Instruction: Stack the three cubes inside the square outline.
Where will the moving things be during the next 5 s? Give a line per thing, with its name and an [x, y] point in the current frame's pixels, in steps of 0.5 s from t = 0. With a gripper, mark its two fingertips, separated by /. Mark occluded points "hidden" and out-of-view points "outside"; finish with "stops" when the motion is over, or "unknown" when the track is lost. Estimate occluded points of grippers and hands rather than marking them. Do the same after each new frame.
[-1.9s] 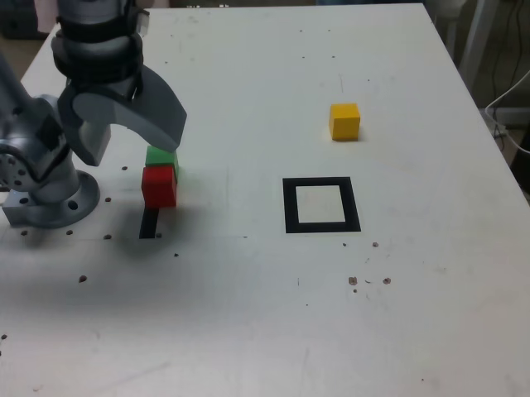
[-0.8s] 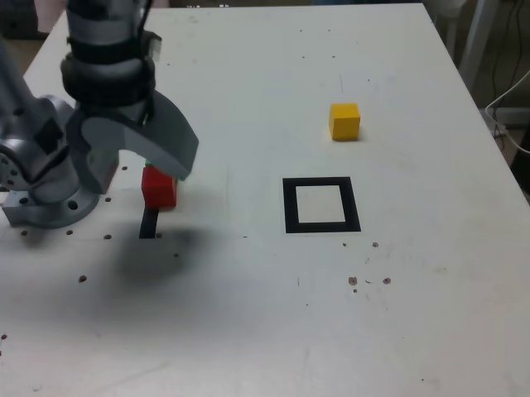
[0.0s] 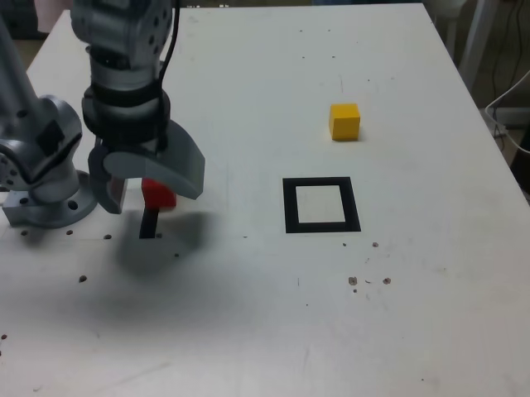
red cube: [159, 186] [159, 186] [159, 186] [159, 186] [155, 186] [150, 183] [165, 175] [220, 179] [291, 198] [306, 194] [314, 191]
gripper: [198, 206]/[124, 200] [193, 206]/[124, 200] [197, 206]/[135, 200] [185, 208]/[138, 203] [164, 207]/[136, 203] [160, 204]/[139, 201] [173, 197]/[152, 194] [228, 205]/[205, 201] [300, 223]/[276, 220] [313, 216]/[291, 214] [321, 214]/[297, 212]

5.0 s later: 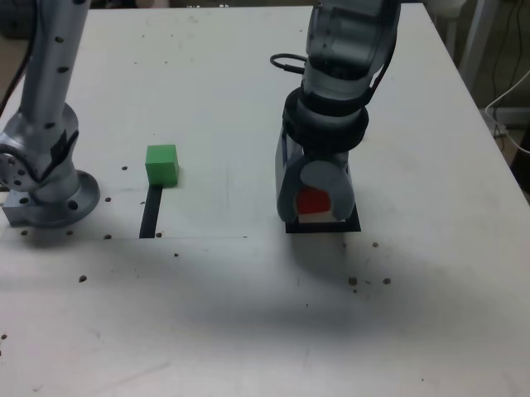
gripper: [321, 214]/[297, 212] [329, 218]/[303, 216] [348, 217]/[304, 214] [370, 215]/[299, 210] [363, 203]/[291, 200] [348, 166]/[272, 160] [362, 116]/[285, 110] [370, 89]/[302, 86] [376, 111]/[316, 107] [383, 124]/[331, 122] [362, 133]/[325, 131]

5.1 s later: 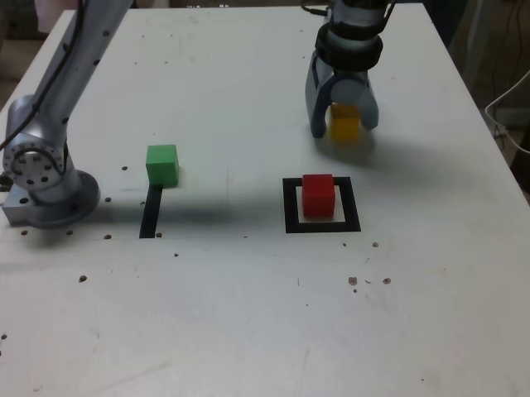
yellow cube: [344, 122] [340, 121] [334, 112] [323, 97] [315, 130] [323, 163] [317, 163] [318, 169] [317, 169] [321, 171] [321, 171]
gripper: [357, 134]/[323, 132] [347, 131]/[328, 131] [346, 125]/[327, 125] [338, 108]/[315, 107] [329, 143]/[305, 142] [335, 175]/[311, 174] [327, 176]/[303, 175] [337, 180]/[307, 179] [346, 182]/[304, 180] [378, 182]/[303, 177] [370, 180]/[296, 173]

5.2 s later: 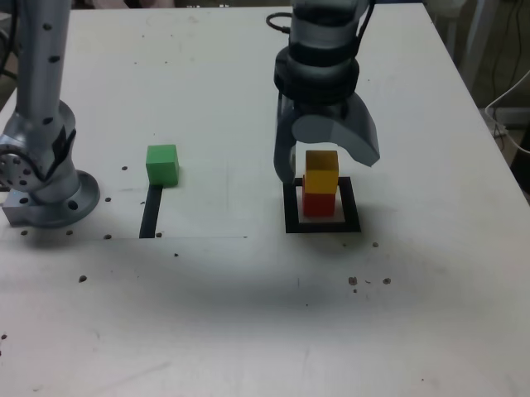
green cube: [162, 165] [162, 165] [162, 165] [162, 165] [162, 165] [164, 165] [169, 165] [174, 164] [177, 165] [176, 162] [205, 132]
gripper: [367, 178]/[293, 171] [314, 142]/[237, 137] [236, 126]/[161, 118] [202, 126]/[130, 115] [203, 143]/[133, 132] [197, 155]/[130, 142] [215, 168]/[153, 160] [206, 171]/[156, 165] [184, 171]/[161, 168] [174, 172]/[163, 170] [200, 147]/[189, 145]

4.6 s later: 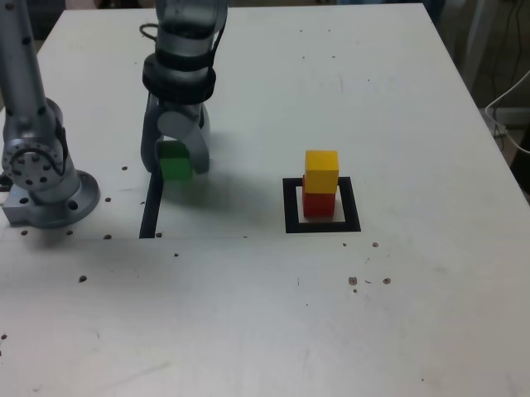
green cube: [175, 160] [212, 124] [263, 98] [305, 98] [317, 122] [318, 133] [320, 143] [321, 145] [322, 146] [324, 147] [327, 147]
gripper: [175, 169]/[165, 167] [208, 138]/[197, 136] [271, 105]/[259, 104] [313, 112]/[303, 111] [317, 137]/[306, 135] [322, 146]/[308, 143] [326, 157]/[303, 152] [368, 163]/[302, 150] [377, 165]/[303, 150] [381, 160]/[306, 147] [359, 147]/[282, 135]

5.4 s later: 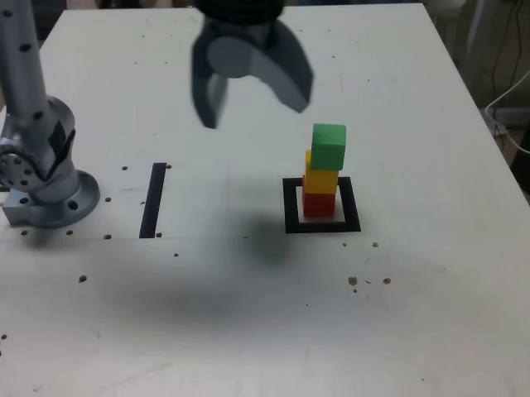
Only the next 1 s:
gripper: [302, 134]/[221, 119] [219, 171]/[144, 149] [190, 193]/[117, 170]

